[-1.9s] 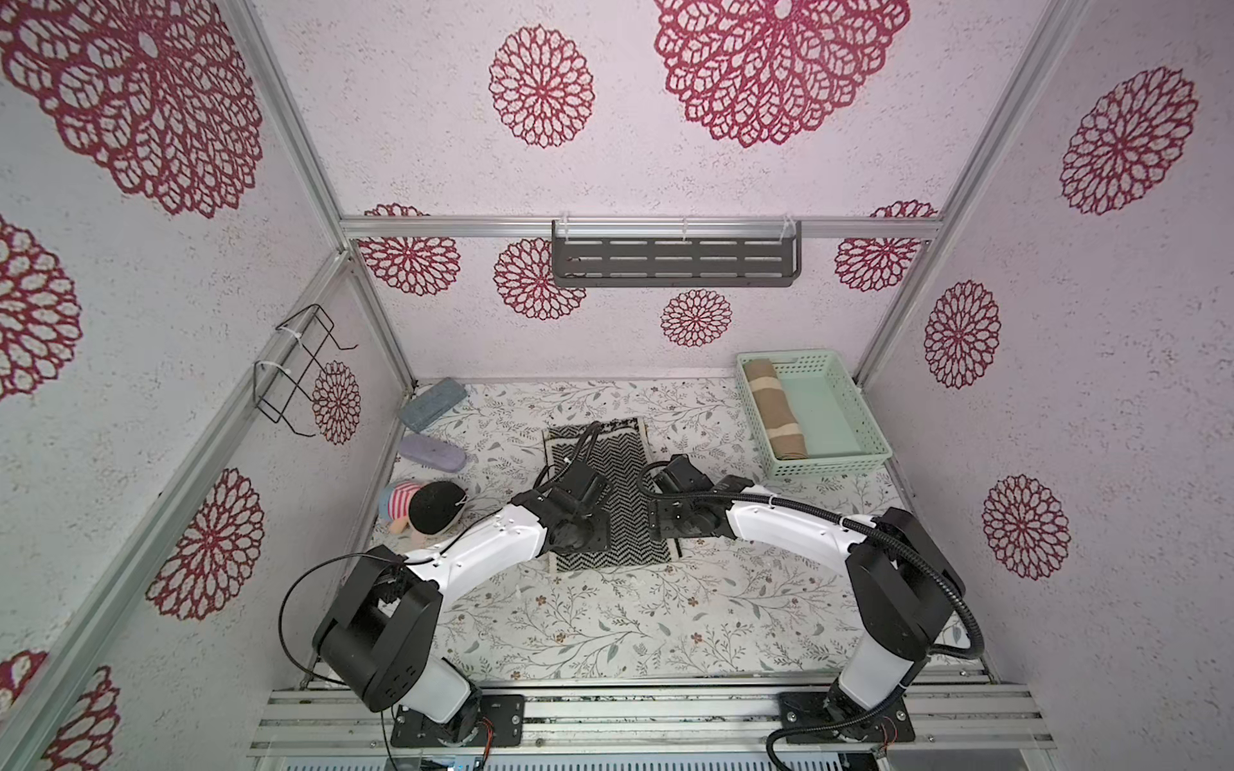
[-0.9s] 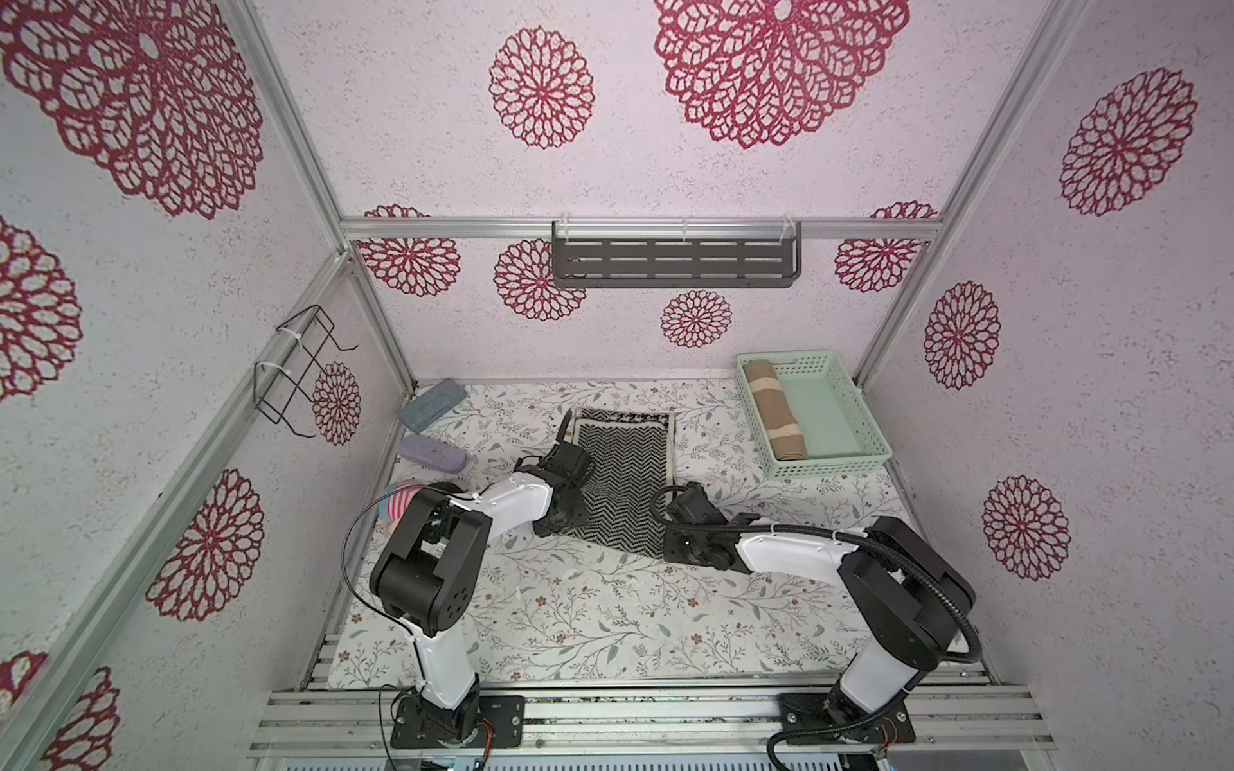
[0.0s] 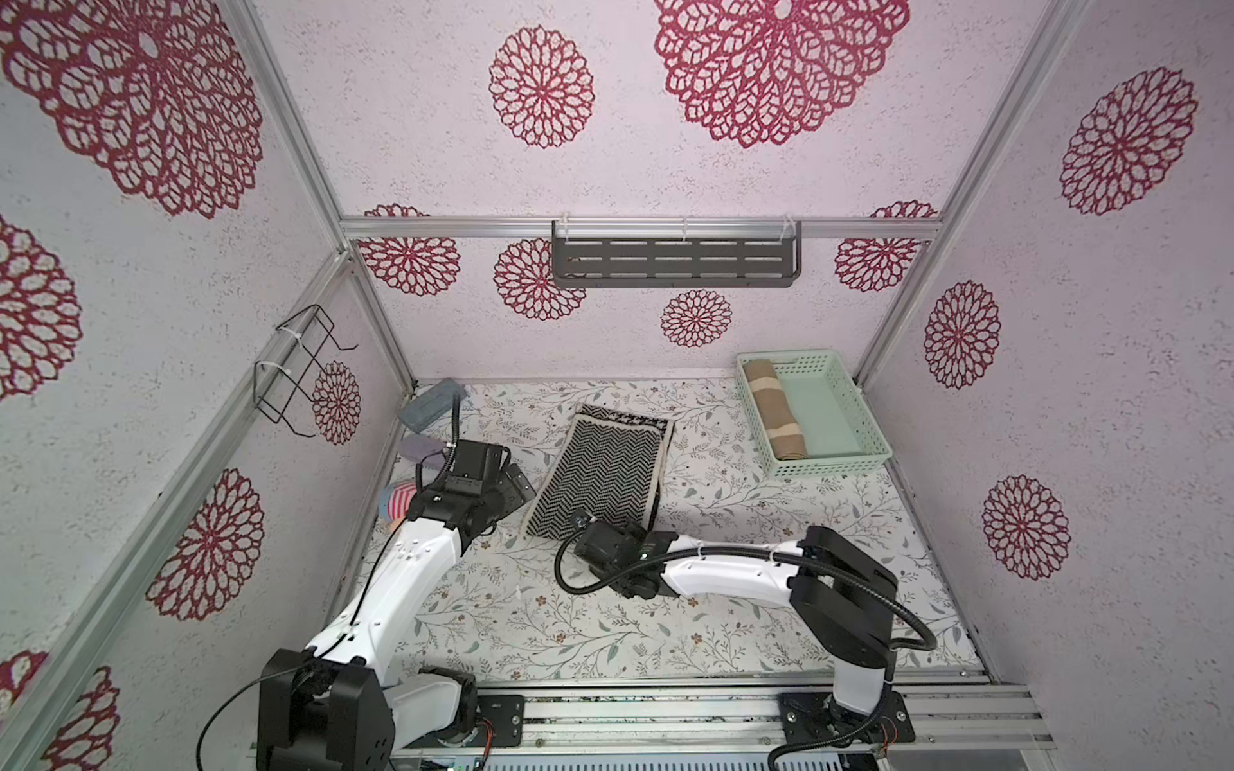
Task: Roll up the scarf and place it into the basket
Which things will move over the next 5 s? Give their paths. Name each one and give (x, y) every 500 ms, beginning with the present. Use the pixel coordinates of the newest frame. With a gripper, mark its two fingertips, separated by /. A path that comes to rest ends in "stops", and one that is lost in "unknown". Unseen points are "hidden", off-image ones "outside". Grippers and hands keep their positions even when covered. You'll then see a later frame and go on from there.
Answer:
robot's left gripper: (482, 514)/(523, 485) (465, 524)/(504, 492) (474, 526)/(513, 494) (503, 534)/(538, 502) (536, 507)/(560, 486) (543, 501)/(558, 485) (543, 503)/(558, 487) (542, 501)/(556, 484) (533, 490)/(549, 472) (555, 466)/(566, 454) (554, 463)/(564, 451)
robot's right gripper: (608, 560)/(631, 531) (600, 546)/(610, 520) (588, 531)/(589, 529) (595, 511)/(596, 511) (591, 516)/(592, 516) (594, 514)/(606, 511) (593, 550)/(611, 527) (609, 534)/(610, 532) (607, 518)/(608, 517) stops

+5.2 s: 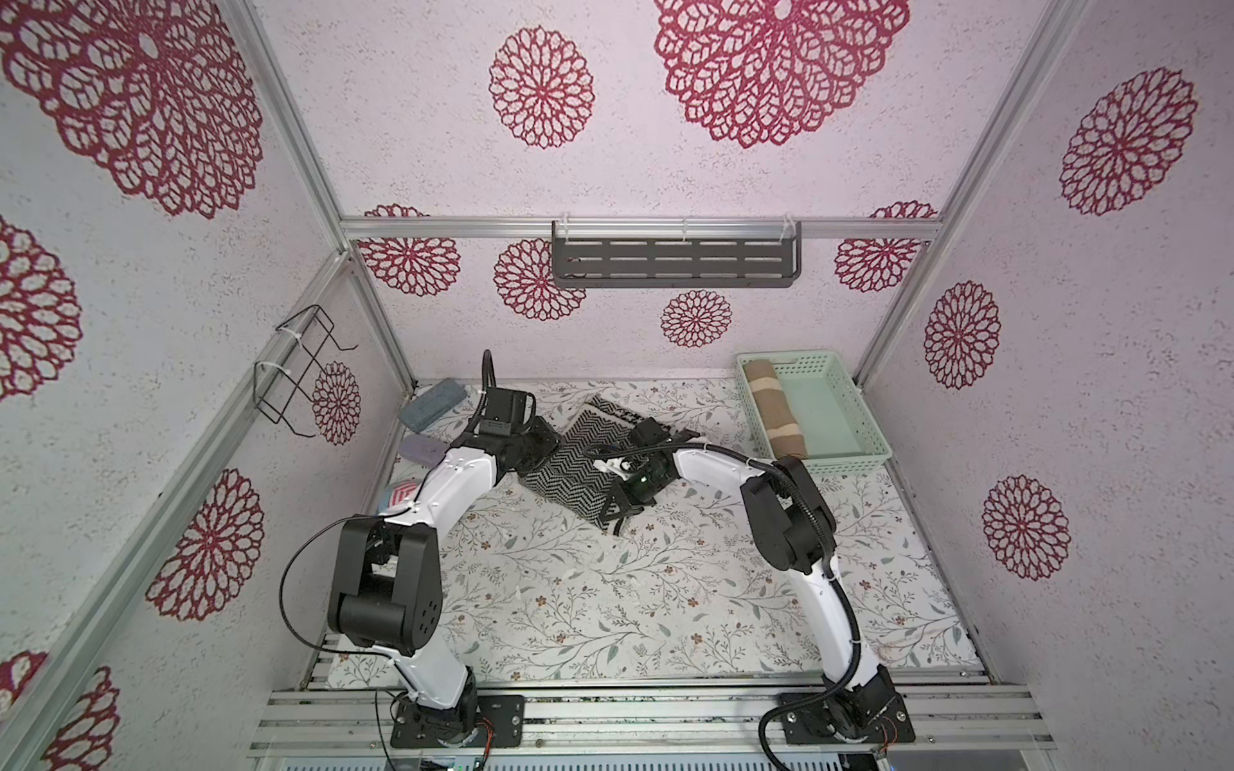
black-and-white zigzag scarf: (598, 463) (600, 463) (600, 463) (600, 460) (602, 457) (605, 455) (605, 455) (603, 459) (606, 481) (619, 487) (620, 485)
robot's left gripper: (554, 452)/(565, 440) (572, 483)/(583, 473) (563, 488)/(574, 478) (553, 484)/(562, 474) (555, 478)/(563, 468) (556, 478)/(565, 467) (556, 475)/(568, 462) (540, 454)/(560, 434) (530, 494)/(552, 476) (561, 502)/(580, 491) (575, 488)/(589, 480)
robot's right gripper: (601, 518)/(603, 518) (601, 519)/(603, 519) (601, 518)/(603, 518) (598, 518)/(607, 518) (622, 506)/(642, 499) (573, 524)/(588, 497) (590, 514)/(602, 488) (601, 502)/(603, 499) (598, 536)/(601, 535) (610, 532)/(612, 533) (613, 520)/(617, 523)

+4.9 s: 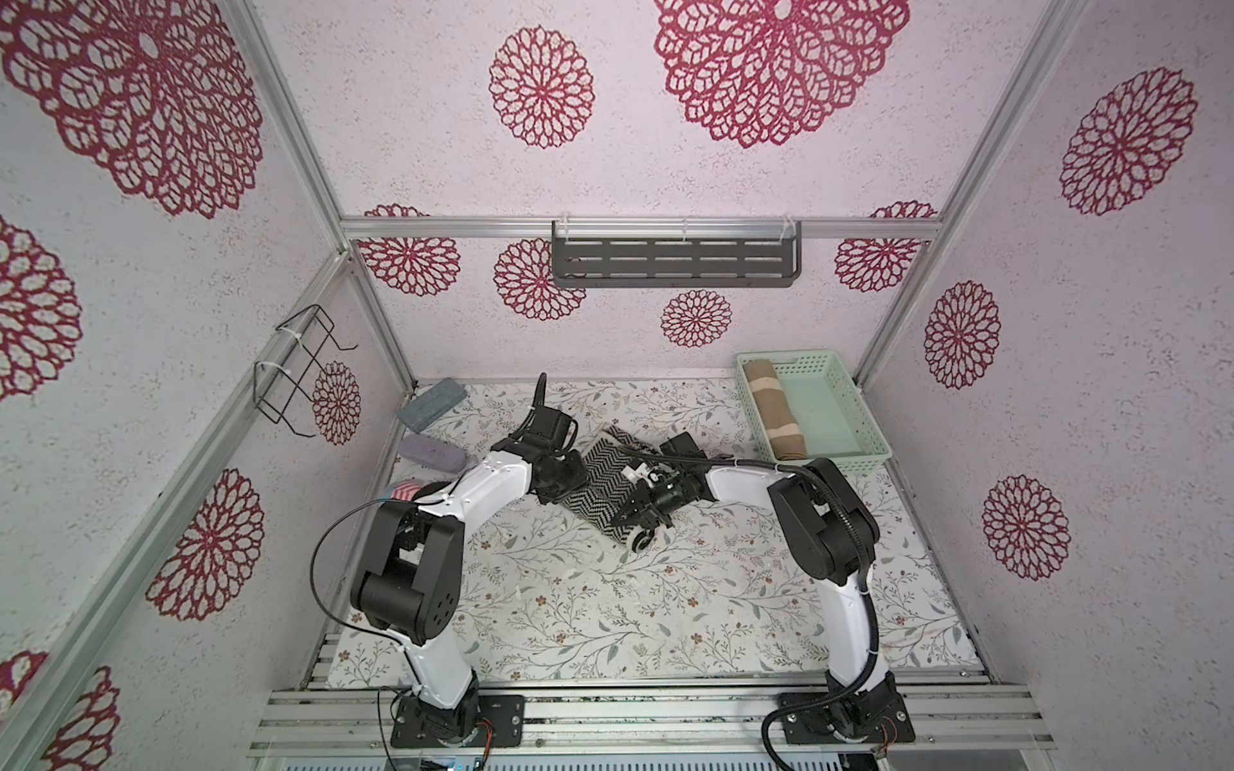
robot's left gripper: (575, 490)/(589, 482) (579, 486)/(591, 478) (581, 483)/(592, 476) (583, 483)/(594, 476) (586, 479)/(597, 472) (583, 476)/(600, 464) (537, 474)/(561, 456) (574, 494)/(592, 484) (597, 482)/(610, 474) stops
robot's right gripper: (612, 523)/(615, 525) (617, 510)/(628, 518) (634, 496)/(654, 498) (596, 523)/(617, 505) (617, 533)/(638, 509) (629, 519)/(634, 513) (614, 532)/(617, 531) (616, 539)/(619, 541) (621, 533)/(629, 540) (639, 519)/(658, 526) (627, 518)/(650, 508)

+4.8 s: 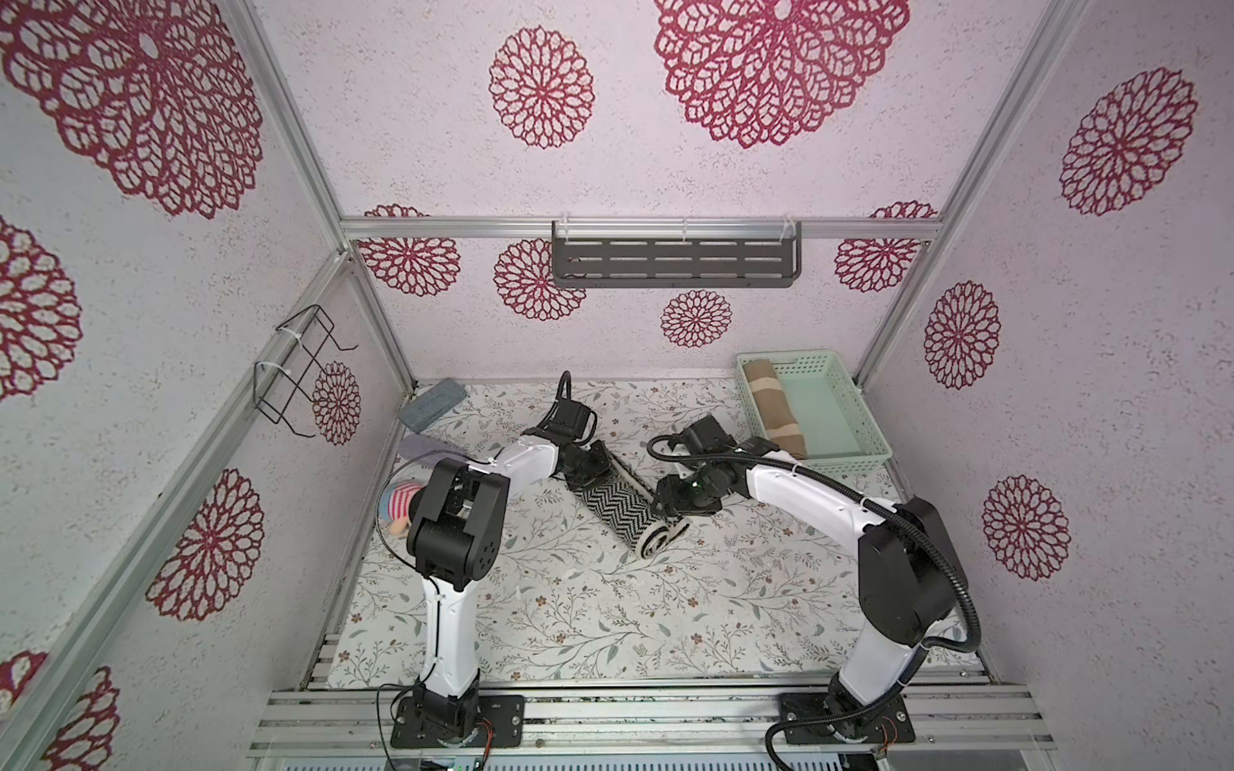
black-and-white zigzag scarf: (629, 501) (630, 499) (632, 497) (629, 493) (632, 503) (632, 499) (632, 499) (631, 499) (628, 493) (675, 453) (750, 417)
robot's left gripper: (605, 480)/(616, 473) (608, 477)/(620, 469) (606, 471)/(630, 455) (588, 454)/(610, 439) (624, 487)/(632, 484) (628, 486)/(635, 483) (629, 486)/(635, 482) (629, 485)/(635, 481) (579, 458)/(615, 435) (516, 462)/(553, 433) (507, 469)/(543, 439)
robot's right gripper: (651, 512)/(675, 511) (624, 522)/(643, 510) (646, 514)/(661, 508) (638, 517)/(652, 516) (630, 519)/(646, 522) (635, 509)/(665, 514) (634, 502)/(665, 508) (637, 508)/(646, 511) (635, 506)/(638, 507) (679, 463)/(682, 464) (785, 416)/(788, 417)

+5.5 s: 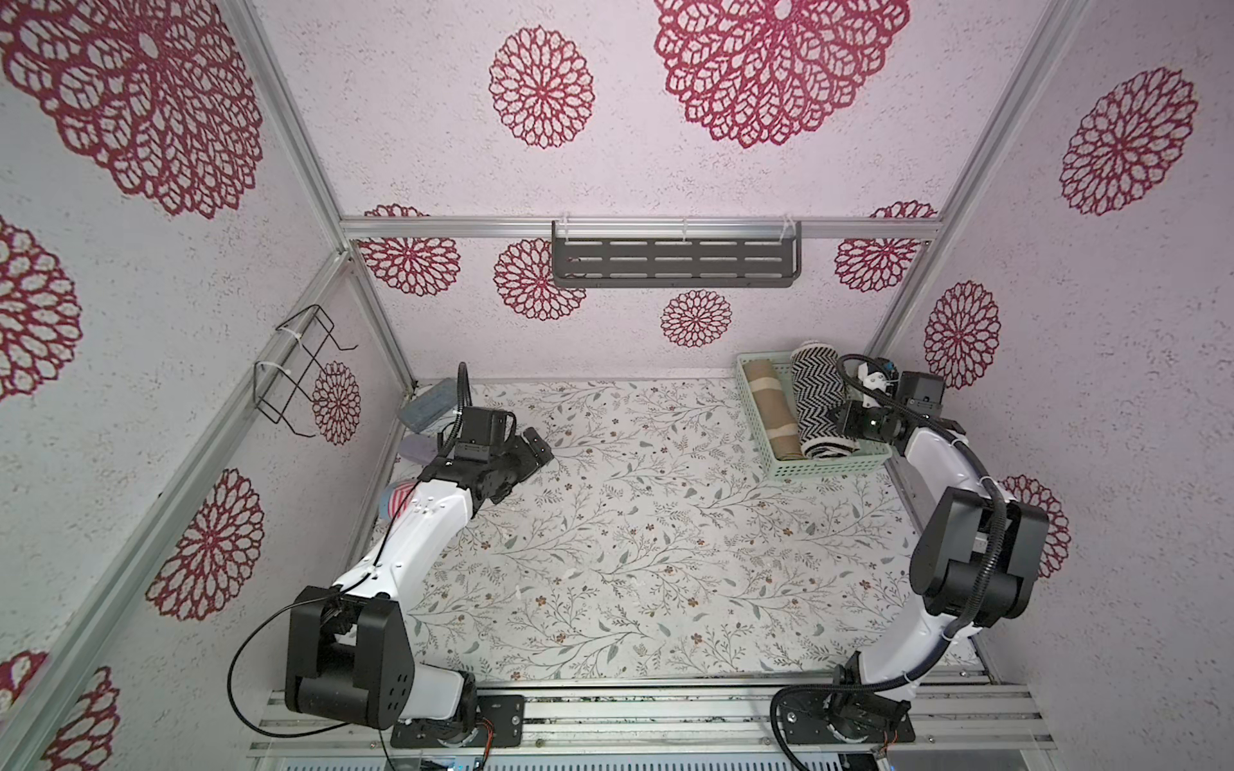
robot's left gripper: (512, 478)/(548, 448) (514, 480)/(549, 451) (516, 479)/(551, 450) (519, 480)/(554, 451) (520, 480)/(554, 451) (513, 474)/(549, 446) (469, 497)/(512, 468) (435, 506)/(482, 480) (423, 506)/(475, 488) (423, 510)/(472, 495) (428, 484)/(477, 474)
robot's right gripper: (832, 413)/(836, 413) (849, 410)/(854, 411) (827, 425)/(831, 426) (826, 423)/(842, 429) (832, 417)/(853, 424) (837, 419)/(876, 432) (831, 480)/(877, 499) (868, 491)/(921, 516) (860, 522)/(904, 553) (859, 513)/(906, 540) (854, 512)/(904, 535)

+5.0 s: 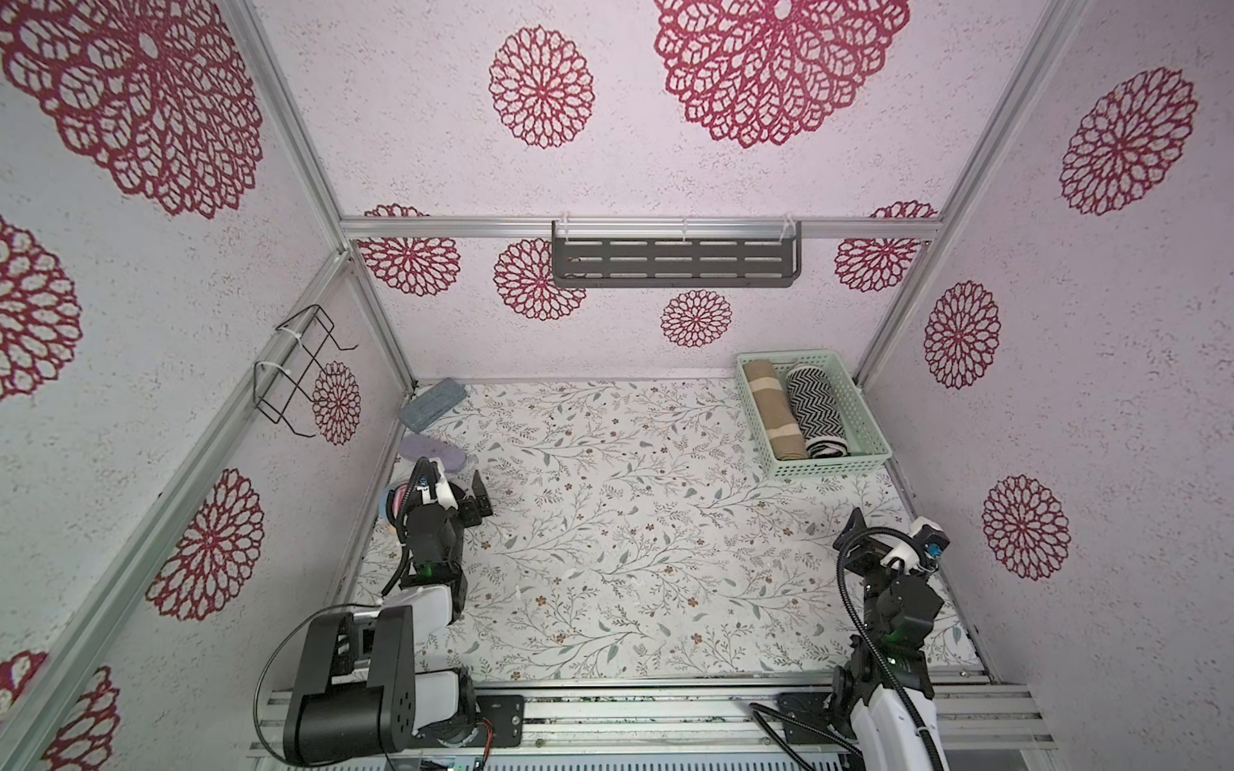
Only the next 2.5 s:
robot's right gripper: (854, 512)/(904, 535) (853, 511)/(904, 533) (807, 512)/(859, 521) (784, 492)/(834, 493) stops

